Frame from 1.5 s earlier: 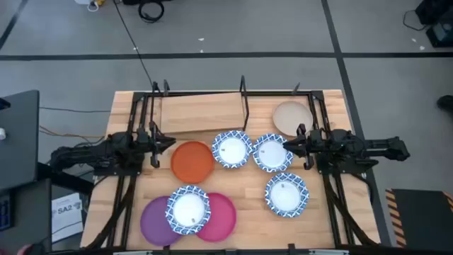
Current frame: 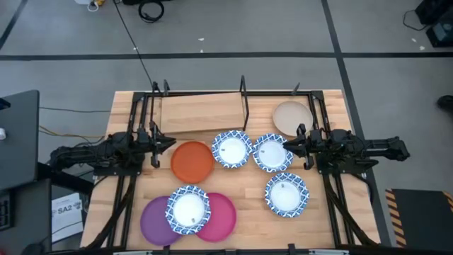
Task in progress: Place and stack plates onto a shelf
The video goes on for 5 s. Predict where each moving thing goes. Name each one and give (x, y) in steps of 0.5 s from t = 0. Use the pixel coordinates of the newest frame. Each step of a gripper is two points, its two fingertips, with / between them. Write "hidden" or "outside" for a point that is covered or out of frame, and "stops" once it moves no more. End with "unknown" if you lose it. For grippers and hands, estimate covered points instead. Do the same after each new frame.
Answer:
robot's right gripper: (283, 146)/(282, 144) (283, 146)/(283, 143) (288, 136)/(287, 132) (290, 129)/(290, 121) (291, 118)/(294, 110) (290, 108)/(297, 102) (279, 117)/(285, 111) (273, 126)/(277, 119) (268, 130)/(271, 122) (267, 136)/(269, 129) (268, 141)/(269, 134)

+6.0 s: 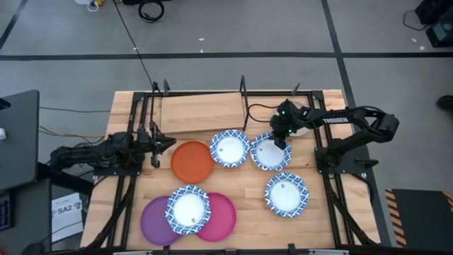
blue patterned paper plate: (270, 152) (270, 151) (273, 149) (270, 132) (246, 111) (221, 94) (212, 96) (216, 103) (219, 104) stops
robot's right gripper: (268, 138)/(269, 137) (269, 139)/(269, 139) (272, 135)/(272, 135) (267, 115)/(267, 115) (253, 89)/(253, 89) (224, 77)/(224, 77) (214, 81)/(214, 81) (217, 89)/(217, 89) (222, 91)/(222, 91) (222, 91)/(222, 90) (223, 90)/(224, 88)

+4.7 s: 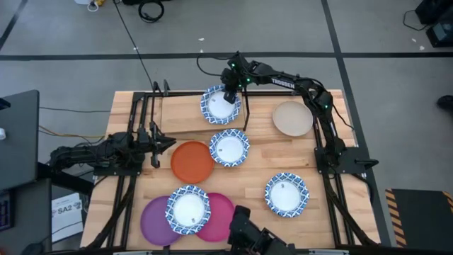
robot's left gripper: (177, 140)/(177, 142) (177, 140)/(177, 142) (177, 140)/(177, 142) (177, 140)/(177, 142) (176, 139)/(176, 140) (175, 138)/(175, 140) (176, 144)/(176, 146) (183, 157)/(183, 159) (181, 160)/(181, 166) (176, 171)/(174, 178) (176, 171)/(174, 178)
robot's right gripper: (222, 91)/(222, 90) (223, 90)/(224, 87) (223, 91)/(224, 87) (220, 85)/(221, 81) (221, 83)/(222, 79) (224, 102)/(223, 97) (236, 119)/(235, 113) (257, 125)/(258, 120) (267, 129)/(268, 125) stops

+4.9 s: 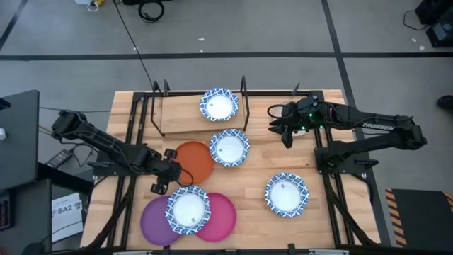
orange plate: (193, 162) (193, 162) (193, 162) (191, 160) (189, 157) (188, 153) (185, 133) (182, 117) (178, 107) stops
robot's left gripper: (176, 172)/(174, 179) (177, 171)/(175, 178) (177, 172)/(176, 178) (177, 174)/(177, 175) (177, 173)/(177, 174) (180, 172)/(180, 172) (183, 154)/(183, 154) (181, 134)/(181, 135) (179, 124)/(179, 124) (181, 121)/(181, 121) (184, 123)/(184, 123)

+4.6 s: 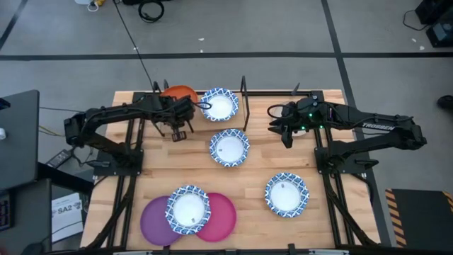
robot's left gripper: (182, 121)/(182, 121) (184, 124)/(184, 124) (186, 127)/(186, 127) (187, 127)/(187, 127) (187, 125)/(188, 129) (187, 125)/(188, 129) (188, 124)/(189, 128) (192, 135)/(193, 140) (192, 169)/(193, 174) (191, 185)/(192, 190) (191, 187)/(192, 192)
robot's right gripper: (268, 129)/(269, 125) (268, 129)/(269, 125) (268, 129)/(269, 125) (268, 129)/(269, 125) (268, 129)/(269, 125) (268, 129)/(269, 125) (267, 130)/(268, 125) (263, 137)/(263, 132) (256, 152)/(255, 147) (253, 165)/(252, 160) (251, 166)/(250, 161)

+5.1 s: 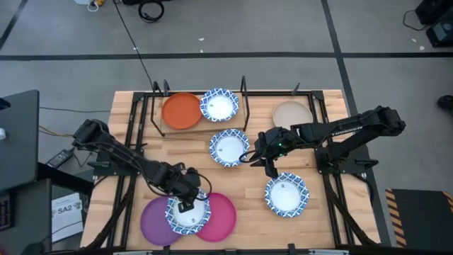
blue patterned paper plate: (188, 210) (188, 208) (188, 208) (189, 208) (189, 209) (189, 209) (189, 208) (189, 208) (190, 207) (191, 207) (196, 194)
robot's left gripper: (191, 188)/(192, 193) (190, 188)/(191, 193) (192, 184)/(193, 189) (192, 182)/(193, 187) (191, 185)/(191, 189) (191, 184)/(192, 189) (191, 184)/(192, 189) (191, 185)/(192, 189) (191, 187)/(191, 187) (191, 187)/(191, 187) (194, 175)/(194, 175)

